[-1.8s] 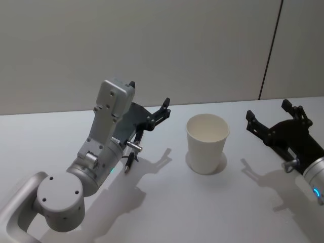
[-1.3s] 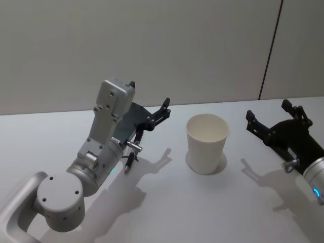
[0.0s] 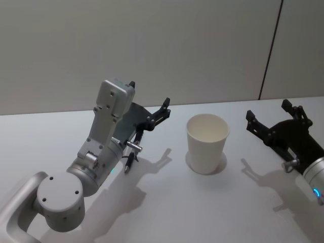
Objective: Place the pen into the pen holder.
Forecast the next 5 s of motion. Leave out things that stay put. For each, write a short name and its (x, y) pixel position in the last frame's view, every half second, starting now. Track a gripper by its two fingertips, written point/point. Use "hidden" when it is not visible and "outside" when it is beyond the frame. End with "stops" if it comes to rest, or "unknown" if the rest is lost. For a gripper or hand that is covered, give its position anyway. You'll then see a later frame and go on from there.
robot's right gripper: (249, 112)/(283, 101) (249, 112)/(283, 101) (246, 110)/(279, 98) (245, 111)/(275, 96) (260, 115)/(289, 101) (272, 128)/(300, 117) (264, 136)/(292, 126) (254, 142)/(281, 131) (249, 146)/(275, 134) (249, 147)/(271, 136) (250, 147)/(269, 137)

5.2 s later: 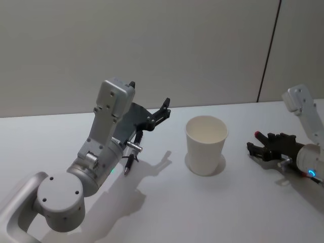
black marker with red ends: (281, 154) (281, 155) (281, 155) (281, 155) (280, 156) (278, 157) (277, 158) (275, 153) (271, 132) (267, 98) (266, 65)
robot's right gripper: (250, 147)/(268, 138) (251, 147)/(267, 139) (253, 147)/(266, 140) (254, 146)/(265, 141) (256, 146)/(264, 141) (257, 145)/(263, 142) (258, 145)/(263, 142) (256, 141)/(261, 138) (250, 114)/(256, 111) (248, 75)/(253, 72) (250, 33)/(257, 30)

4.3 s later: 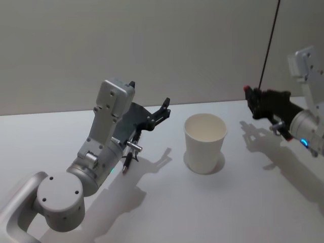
black marker with red ends: (268, 113) (267, 75) (262, 58) (236, 74) (221, 79) (211, 81) (200, 82) (194, 114) (199, 134) (201, 137) (201, 137)
robot's right gripper: (248, 92)/(254, 89) (248, 49)/(255, 46) (247, 26)/(254, 22) (217, 50)/(224, 47) (194, 43)/(200, 40) (185, 45)/(191, 42) (180, 56)/(186, 53) (178, 58)/(185, 54) (169, 62)/(191, 50) (172, 64)/(202, 49) (213, 67)/(244, 54)

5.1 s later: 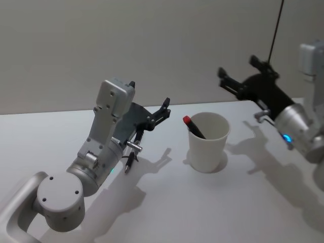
robot's left gripper: (134, 85)/(167, 102) (134, 85)/(167, 102) (134, 85)/(167, 102) (134, 85)/(167, 102) (136, 88)/(168, 104) (138, 109)/(169, 125) (124, 125)/(156, 137) (115, 133)/(149, 141) (120, 138)/(153, 145) (129, 132)/(160, 146) (126, 136)/(156, 148)
robot's right gripper: (223, 70)/(254, 58) (271, 91)/(303, 83) (272, 98)/(304, 89) (256, 108)/(289, 98) (249, 113)/(283, 102) stops

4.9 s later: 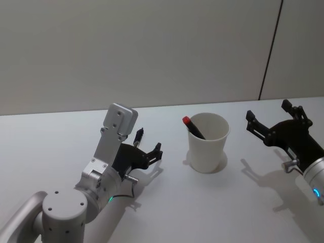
black and clear pen: (134, 150) (134, 150) (134, 150) (134, 150) (134, 150) (134, 150) (135, 150) (138, 150) (141, 150) (135, 140) (122, 113)
robot's left gripper: (128, 135)/(158, 148) (121, 140)/(152, 149) (123, 145)/(154, 154) (125, 150)/(155, 160) (122, 155)/(152, 164) (123, 156)/(149, 164) (129, 159)/(141, 163) (132, 161)/(136, 162) (132, 161)/(136, 162) (129, 153)/(133, 154) (115, 126)/(120, 127)

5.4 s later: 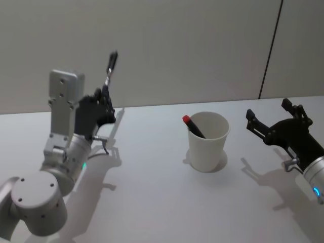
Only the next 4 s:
black and clear pen: (108, 78) (85, 24) (76, 5) (100, 32) (117, 52) (122, 56) (129, 59) (133, 62) (134, 63)
robot's left gripper: (101, 94)/(106, 94) (79, 44)/(84, 44) (72, 27)/(78, 28) (94, 53)/(100, 55) (106, 72)/(111, 74) (109, 73)/(114, 75) (117, 77)/(122, 79) (121, 81)/(125, 83) (122, 82)/(126, 84)
robot's right gripper: (249, 112)/(283, 102) (242, 110)/(275, 100) (222, 102)/(251, 95) (200, 87)/(222, 84) (189, 81)/(207, 81) (178, 95)/(199, 95) (163, 89)/(185, 91) (158, 54)/(179, 59) (151, 62)/(173, 68)

